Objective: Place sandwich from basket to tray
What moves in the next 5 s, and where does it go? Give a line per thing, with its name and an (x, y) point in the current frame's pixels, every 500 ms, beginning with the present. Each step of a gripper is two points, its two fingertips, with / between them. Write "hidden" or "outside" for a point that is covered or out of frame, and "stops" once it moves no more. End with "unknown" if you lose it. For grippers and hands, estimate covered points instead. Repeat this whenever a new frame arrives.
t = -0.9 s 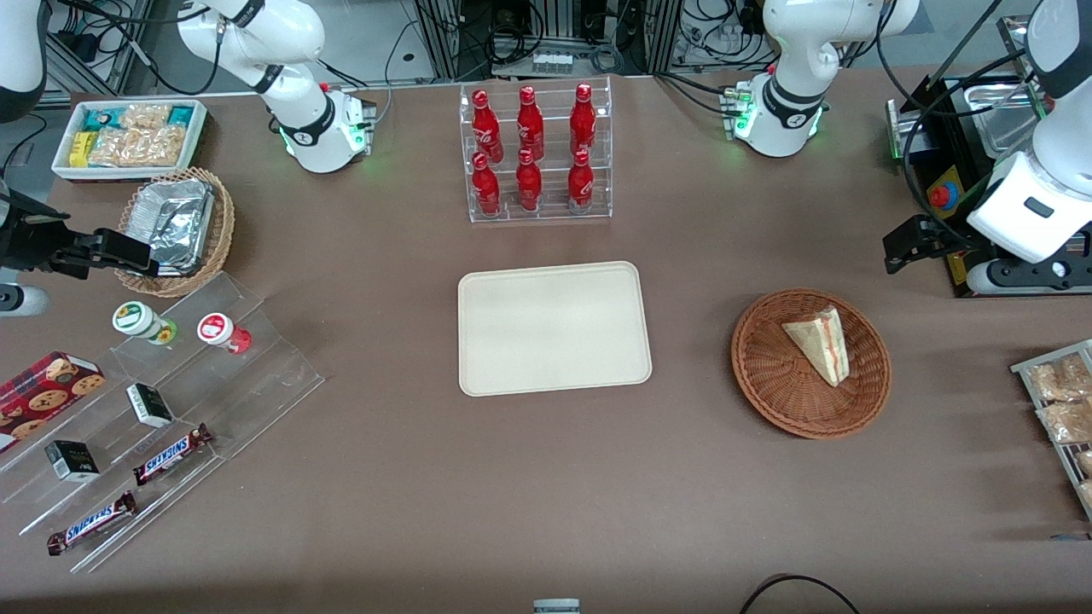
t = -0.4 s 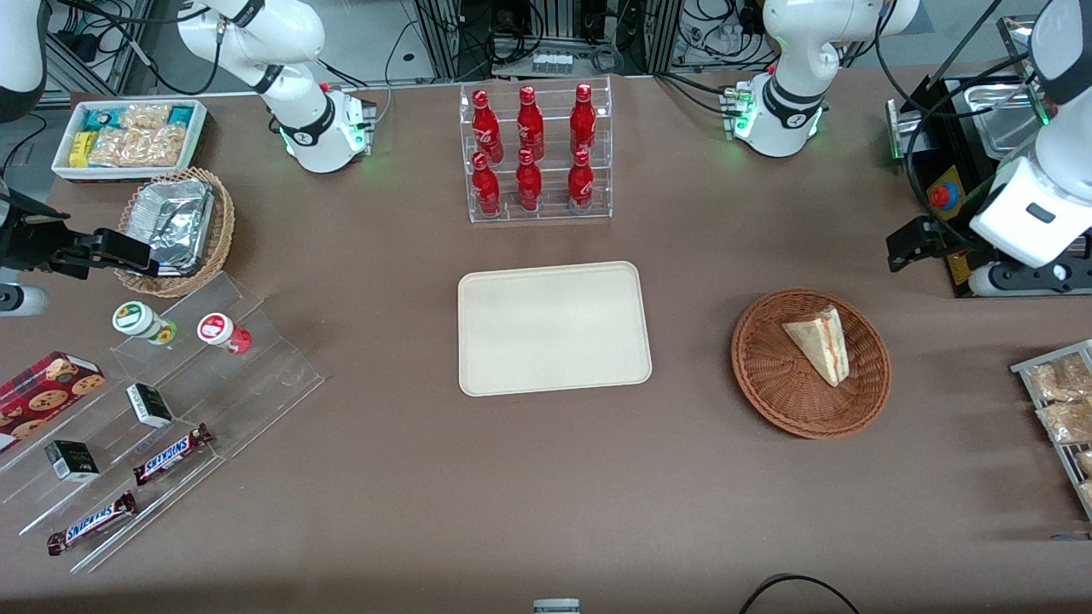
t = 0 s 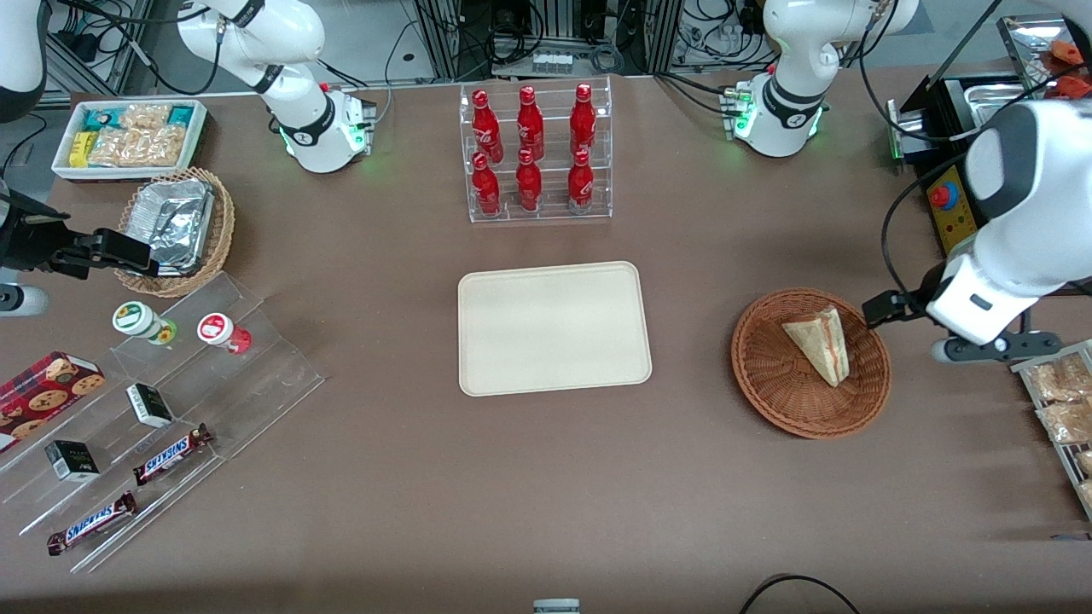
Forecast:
triangular sandwich: (819, 343) (819, 343) (819, 348) (819, 350) (810, 345) (798, 339) (754, 334) (672, 329) (590, 324) (557, 321) (553, 318)
gripper: (871, 323)/(931, 318) (833, 341)/(881, 326) (816, 337)/(859, 321) (801, 339)/(842, 324) (813, 336)/(831, 330) (840, 321)/(852, 318) (735, 309)/(744, 308) (628, 300)/(637, 300) (567, 304)/(575, 305) (549, 304)/(556, 304) (537, 308)/(575, 310)

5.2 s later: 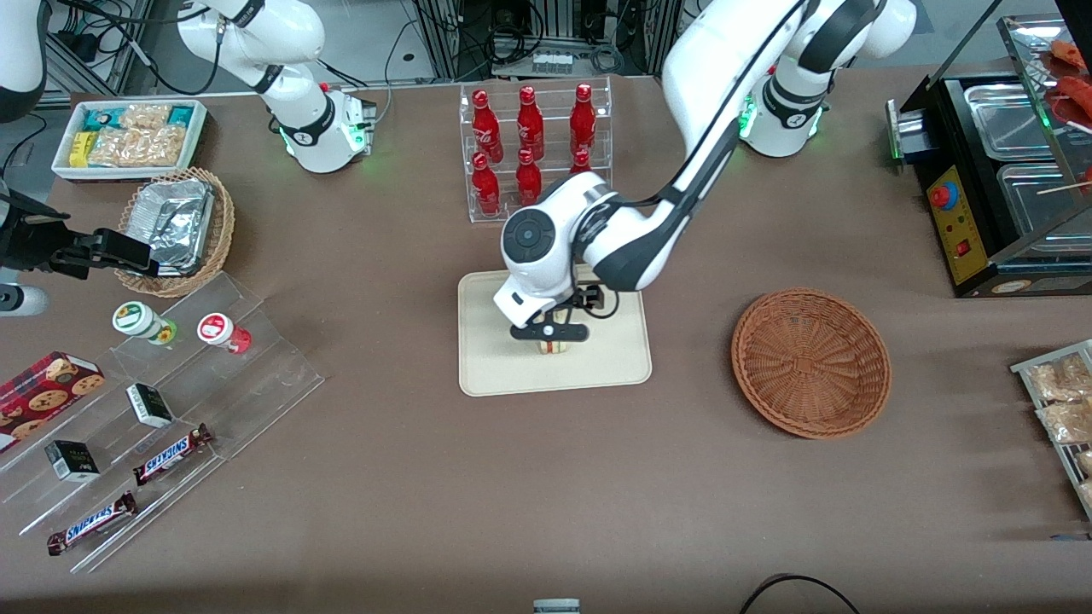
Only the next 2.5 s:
gripper: (542, 309)/(588, 309) (612, 296)/(670, 290) (755, 253)/(822, 253) (851, 245)/(920, 247) (863, 247)/(932, 248) (882, 257)/(951, 256)

